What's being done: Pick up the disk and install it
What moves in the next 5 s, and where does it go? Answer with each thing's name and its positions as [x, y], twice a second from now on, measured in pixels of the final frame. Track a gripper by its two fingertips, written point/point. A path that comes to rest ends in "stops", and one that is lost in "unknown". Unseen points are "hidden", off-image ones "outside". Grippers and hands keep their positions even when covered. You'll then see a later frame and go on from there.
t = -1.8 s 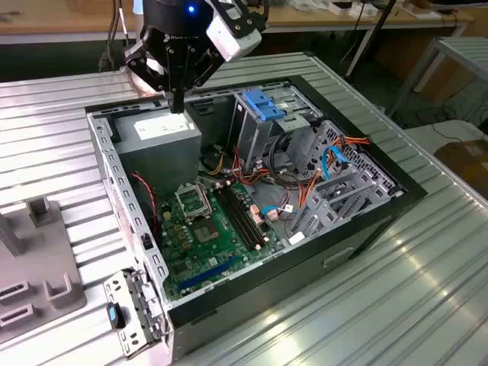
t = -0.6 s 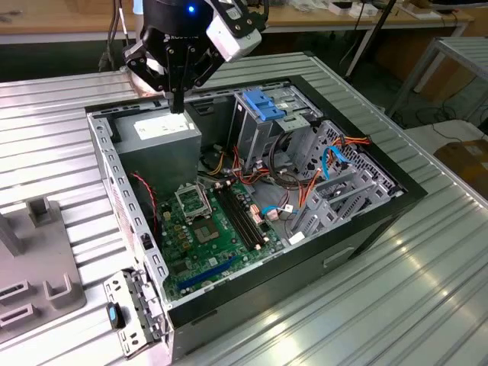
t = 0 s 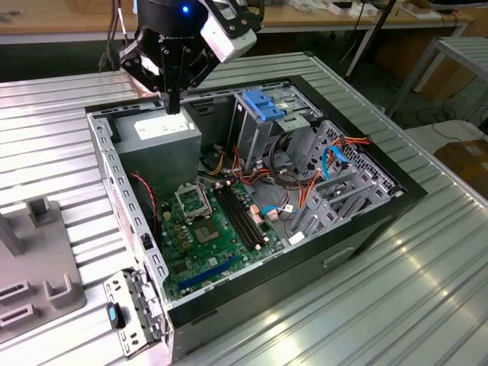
gripper: [176, 110]/[176, 110] [168, 111]/[168, 112] [154, 114]/[154, 115] [142, 117]/[142, 117] [131, 119]/[130, 119] [123, 120]/[122, 121] [114, 122]/[113, 122] [106, 124]/[105, 124] [97, 125]/[96, 125] [63, 132]/[63, 132] [29, 138]/[28, 138]

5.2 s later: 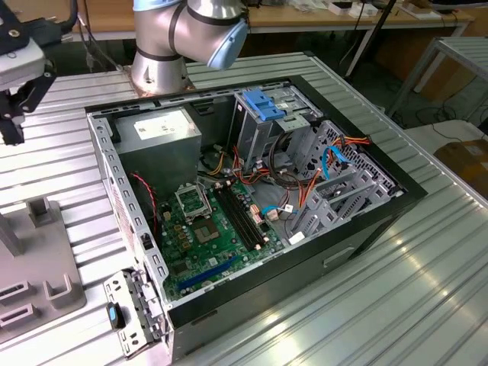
gripper: [18, 140]/[17, 140] outside outside outside outside outside outside outside outside outside outside

